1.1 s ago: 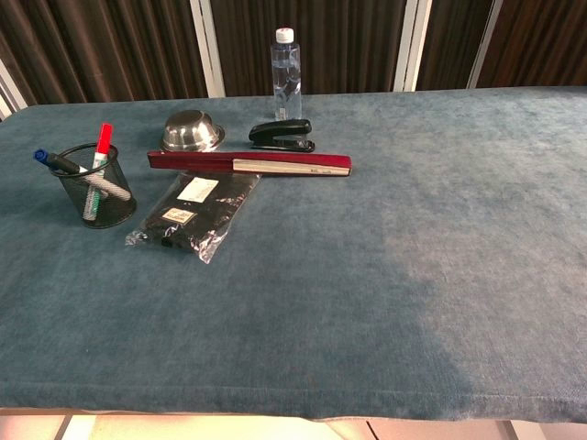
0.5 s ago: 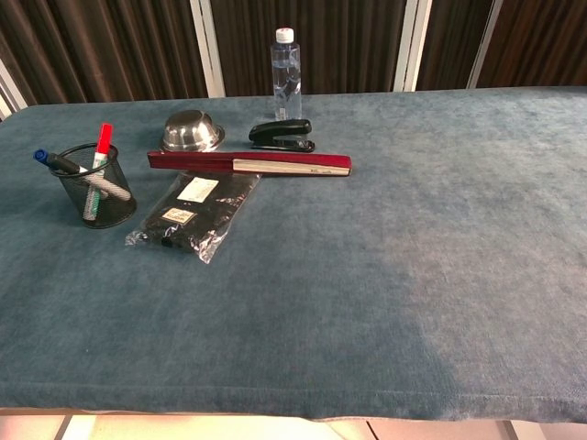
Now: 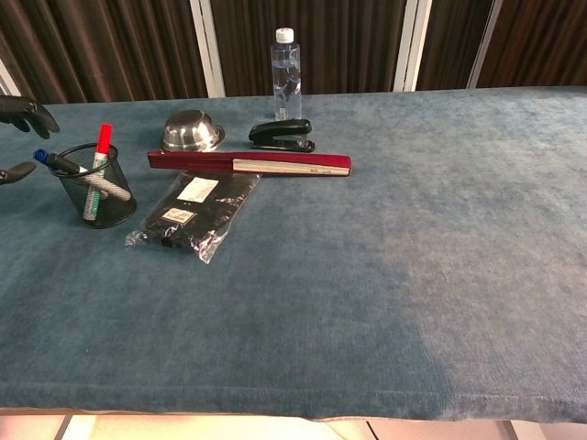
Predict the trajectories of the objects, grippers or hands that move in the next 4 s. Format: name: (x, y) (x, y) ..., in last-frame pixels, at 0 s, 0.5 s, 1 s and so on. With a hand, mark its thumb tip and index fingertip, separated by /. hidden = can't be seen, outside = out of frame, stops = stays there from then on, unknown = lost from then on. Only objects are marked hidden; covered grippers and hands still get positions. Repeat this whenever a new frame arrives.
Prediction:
white marker with blue cap: (81, 175) (81, 174) (82, 171) (38, 77) (195, 82) (257, 144) (298, 218) (304, 219) (304, 219)
five-fingered robot hand: (35, 165)/(58, 130) (50, 163)/(65, 146) (48, 158)/(58, 152) (14, 59)/(25, 55) (184, 64)/(194, 56) (253, 133)/(262, 128) (235, 155)/(266, 75) (99, 115)/(125, 29) outside

